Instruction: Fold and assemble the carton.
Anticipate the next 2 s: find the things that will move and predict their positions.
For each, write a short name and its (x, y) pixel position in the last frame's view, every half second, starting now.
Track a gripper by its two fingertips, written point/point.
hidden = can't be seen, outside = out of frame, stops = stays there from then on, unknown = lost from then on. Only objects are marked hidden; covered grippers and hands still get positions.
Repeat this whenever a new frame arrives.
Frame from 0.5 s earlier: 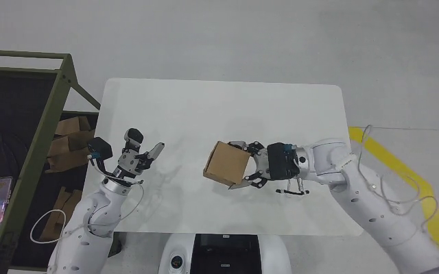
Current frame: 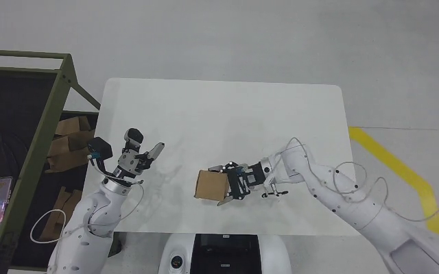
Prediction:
brown cardboard carton: (211, 186) (213, 175) (217, 170) stops
right gripper: (208, 169)/(218, 205) (211, 161)/(218, 192) (215, 155)/(220, 187) (216, 156)/(221, 188) (226, 138)/(226, 179)

